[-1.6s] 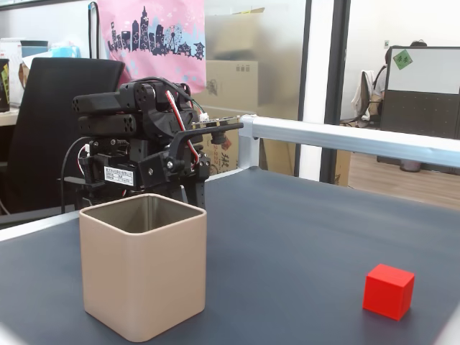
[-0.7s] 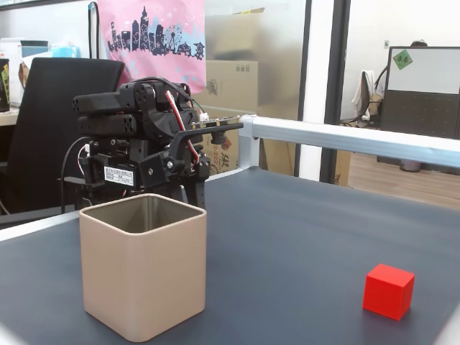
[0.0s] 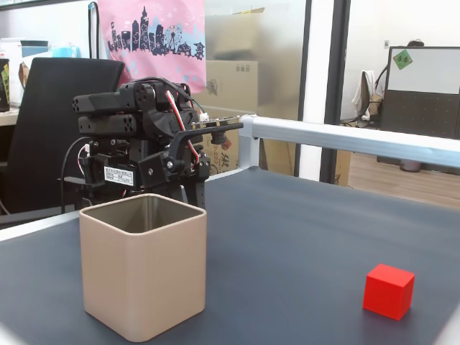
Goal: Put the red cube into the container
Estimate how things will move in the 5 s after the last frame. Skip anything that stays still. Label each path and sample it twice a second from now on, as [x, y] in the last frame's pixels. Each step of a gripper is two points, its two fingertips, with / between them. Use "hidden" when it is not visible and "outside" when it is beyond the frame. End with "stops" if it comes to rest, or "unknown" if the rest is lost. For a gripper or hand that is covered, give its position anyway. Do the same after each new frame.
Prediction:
black robot gripper: [189, 238]/[199, 236] [189, 238]/[199, 236] [189, 238]/[199, 236] [189, 238]/[199, 236] [199, 233]/[209, 230] [227, 216]/[237, 213] [263, 209]/[279, 203] [307, 224]/[335, 209] [346, 272]/[372, 242] [372, 299]/[395, 263] [384, 301]/[404, 265]

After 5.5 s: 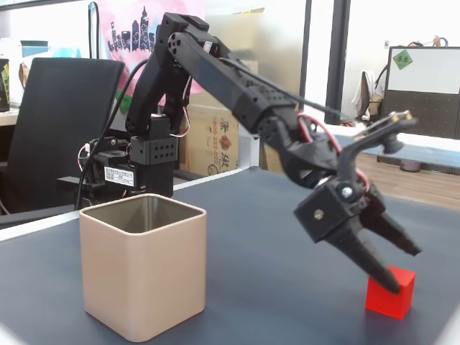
red cube: [390, 291] [390, 290] [390, 290] [385, 280] [376, 263] [367, 246] [295, 207] [190, 166] [140, 173] [141, 177] [141, 180]
black robot gripper: [397, 290]/[418, 252] [387, 289]/[410, 250] [381, 292]/[404, 260] [376, 283]/[397, 257] [367, 265]/[386, 243] [358, 247]/[376, 228] [279, 206]/[310, 190] [166, 163]/[215, 151] [117, 171]/[166, 173] [117, 175]/[167, 177] [116, 175]/[178, 173]

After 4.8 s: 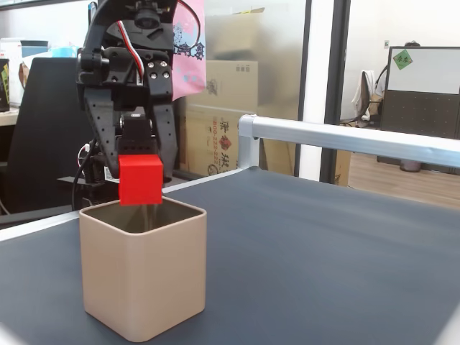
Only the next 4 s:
black robot gripper: [117, 177]/[167, 179] [115, 173]/[195, 163] [113, 170]/[222, 148] [176, 160]/[235, 149] [241, 160]/[252, 159] [236, 199]/[245, 197] [210, 230]/[219, 227] [199, 234]/[209, 231] [189, 238]/[199, 236]

